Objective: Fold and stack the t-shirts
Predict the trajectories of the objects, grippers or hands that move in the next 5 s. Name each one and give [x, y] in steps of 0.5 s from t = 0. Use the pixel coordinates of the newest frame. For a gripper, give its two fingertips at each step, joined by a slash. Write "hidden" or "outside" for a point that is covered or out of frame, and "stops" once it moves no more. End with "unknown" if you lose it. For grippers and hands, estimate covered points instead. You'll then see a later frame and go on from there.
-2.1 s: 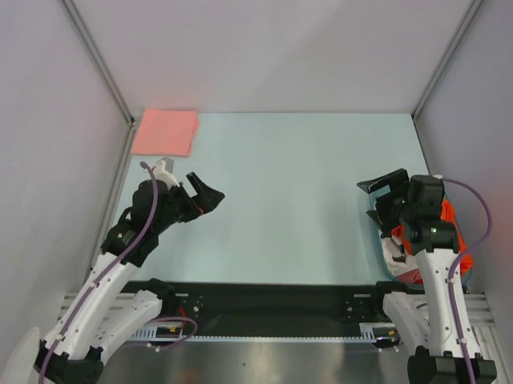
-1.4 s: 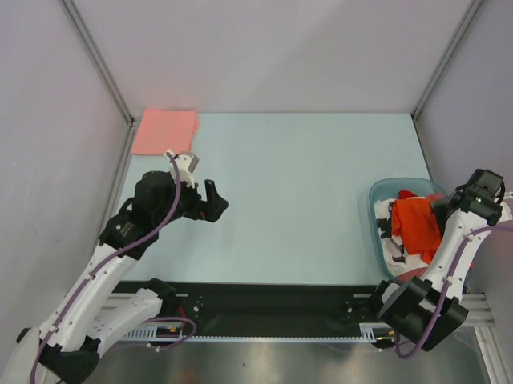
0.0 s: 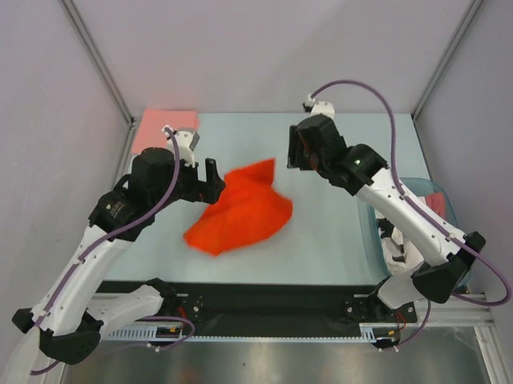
orange t-shirt: [240, 211] [228, 238] [227, 238] [228, 236] [248, 229] [275, 242] [280, 228] [283, 228] [285, 226] [285, 226] [283, 222]
robot's left gripper: [195, 177]/[224, 183] [221, 225]/[240, 228] [218, 263]/[234, 265] [223, 263]/[223, 263] [230, 227]/[230, 227] [226, 210]/[228, 210] [207, 203]/[230, 205] [228, 251]/[246, 249] [263, 268]/[281, 266] [275, 256]/[276, 255] [260, 208]/[260, 208]
robot's right gripper: [290, 154]/[307, 154] [291, 215]/[303, 215] [272, 223]/[283, 224] [270, 228]/[272, 228] [290, 211]/[290, 211] [308, 194]/[308, 194] [305, 199]/[317, 201] [296, 246]/[311, 247] [325, 249]/[340, 256] [335, 253]/[343, 257] [350, 216]/[350, 216]

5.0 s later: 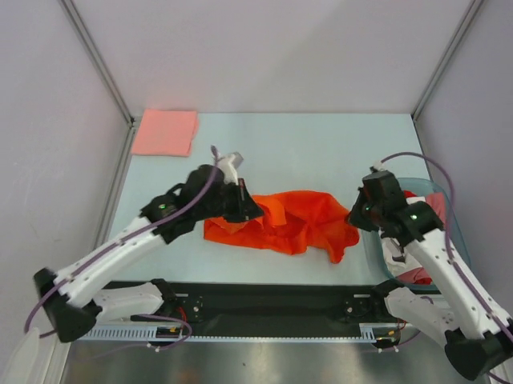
orange t-shirt: [285, 222] [245, 216] [238, 202] [234, 191] [232, 181] [245, 195] [248, 203] [248, 203] [248, 203] [250, 204] [252, 206]
robot's left gripper: [263, 212]/[263, 212] [182, 151]/[182, 151] [154, 126]/[154, 126] [178, 113]/[178, 113] [163, 93]/[163, 93] [186, 126]/[201, 122] [185, 194]/[205, 189] [185, 223]/[204, 216] [182, 225]/[201, 217] [177, 222]/[197, 214] [174, 232]/[195, 222]
robot's right gripper: [348, 220]/[348, 220] [375, 194]/[375, 194] [372, 186]/[372, 186] [352, 189]/[352, 189] [345, 179]/[345, 179] [334, 158]/[343, 162] [338, 232]/[340, 233] [331, 233]/[338, 236] [333, 229]/[333, 229] [347, 237]/[347, 237] [350, 243]/[350, 243]

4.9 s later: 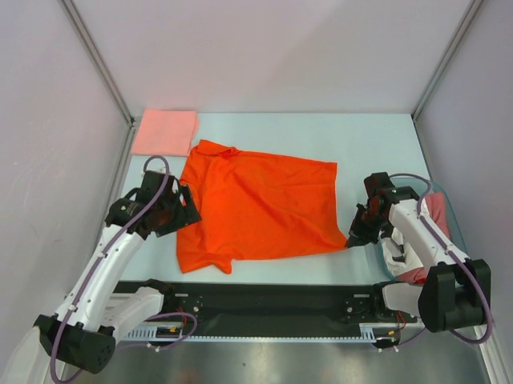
orange t-shirt: [252, 206] [252, 204] [252, 205] [259, 192] [262, 188] stops
robot's left gripper: [176, 227]/[199, 218] [177, 243]/[196, 228] [188, 269]/[201, 254] [185, 212]/[185, 212] [190, 179]/[205, 173] [193, 206]/[206, 202] [227, 175]/[238, 171] [223, 176]/[237, 173] [218, 182]/[225, 180] [219, 179]/[227, 177] [257, 160]/[272, 157]
robot's right gripper: [347, 245]/[347, 245] [357, 216]/[357, 216] [355, 215]/[355, 215] [355, 219]/[355, 219] [348, 218]/[348, 218] [346, 217]/[346, 217] [345, 219]/[345, 219] [342, 218]/[342, 218] stops

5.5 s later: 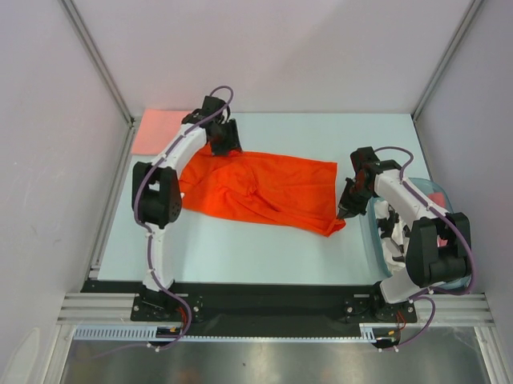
orange t-shirt: [262, 188] [262, 188] [262, 188] [262, 188] [262, 188] [262, 188] [262, 184] [254, 167] [231, 140] [161, 221] [250, 235]
robot's left gripper: [229, 155]/[242, 151] [233, 160]/[248, 156] [236, 160]/[250, 158] [239, 160]/[248, 158] [240, 160]/[249, 159] [245, 161]/[245, 161] [239, 153]/[239, 153] [204, 98]/[204, 98] [127, 75]/[127, 75] outside [212, 104]/[212, 104]
robot's right gripper: [339, 218]/[339, 218] [338, 218]/[338, 218] [337, 220]/[337, 220] [339, 222]/[339, 222] [339, 222]/[339, 222] [339, 222]/[339, 222] [339, 222]/[339, 222] [338, 191]/[338, 191] [350, 139]/[350, 139] [361, 169]/[361, 169] [329, 150]/[329, 150]

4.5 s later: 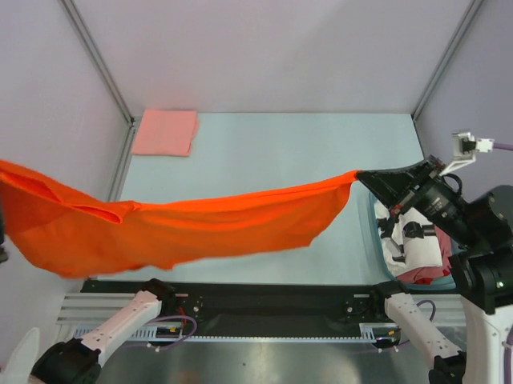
orange t-shirt: [157, 226] [256, 235] [262, 208] [256, 156] [229, 140] [235, 193] [280, 225] [280, 216] [277, 208] [277, 210] [277, 215]
robot's left gripper: outside [215, 111]/[215, 111] [220, 113]/[220, 113] [200, 62]/[200, 62] [88, 70]/[88, 70] [130, 47]/[130, 47] [223, 127]/[223, 127] [220, 126]/[220, 126] [213, 122]/[213, 122] [211, 137]/[211, 137] [212, 149]/[212, 149]
robot's right gripper: [358, 169]/[358, 169] [329, 151]/[329, 151] [335, 147]/[335, 147] [349, 119]/[349, 119] [402, 132]/[402, 132] [377, 123]/[377, 123] [338, 152]/[338, 152] [340, 141]/[340, 141] [342, 137]/[342, 137] [344, 147]/[344, 147] [348, 163]/[348, 163]

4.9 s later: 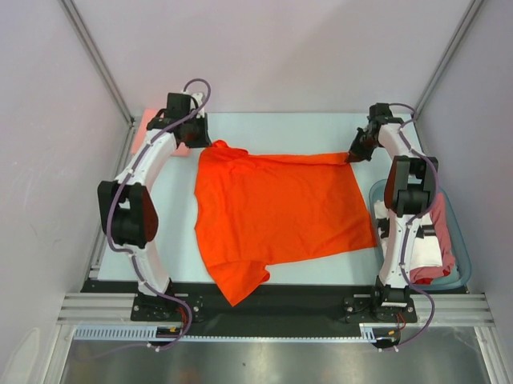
robot's left gripper: [211, 145]/[211, 145] [210, 172]/[210, 172] [212, 189]/[212, 189] [210, 199]/[210, 199] [206, 203]/[206, 203] [206, 207]/[206, 207] [207, 210]/[207, 210] [196, 206]/[217, 203] [187, 175]/[205, 169] [187, 180]/[204, 173] [193, 181]/[206, 175]
robot's right gripper: [347, 162]/[347, 162] [352, 169]/[352, 169] [354, 171]/[354, 171] [354, 176]/[354, 176] [356, 180]/[356, 180] [356, 184]/[356, 184] [356, 185]/[356, 185] [356, 185]/[358, 186] [355, 169]/[363, 172] [347, 163]/[357, 167] [345, 164]/[354, 168]

